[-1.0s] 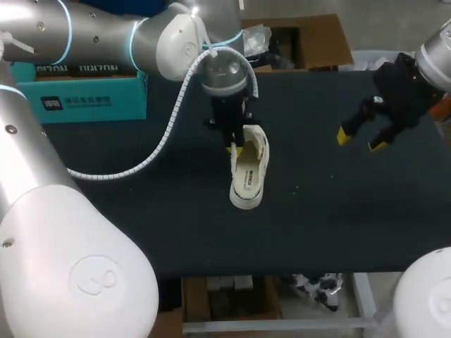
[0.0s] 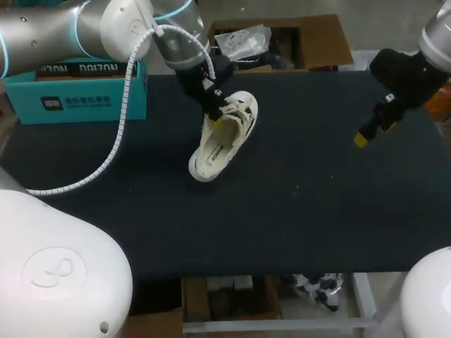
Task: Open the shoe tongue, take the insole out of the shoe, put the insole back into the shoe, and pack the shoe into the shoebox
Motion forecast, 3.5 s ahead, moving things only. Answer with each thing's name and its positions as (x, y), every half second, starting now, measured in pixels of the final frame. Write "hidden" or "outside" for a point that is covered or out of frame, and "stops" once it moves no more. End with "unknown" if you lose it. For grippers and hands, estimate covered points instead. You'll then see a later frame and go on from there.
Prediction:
white and black canvas shoe: (225, 136) (198, 104) (171, 72) (142, 46) (102, 45) (74, 50) (73, 67) (81, 79)
robot's left gripper: (216, 119) (207, 97) (180, 63) (122, 17) (85, 20) (56, 25) (63, 49) (78, 61)
robot's right gripper: (375, 132) (384, 124) (383, 125) (375, 123) (361, 121) stops

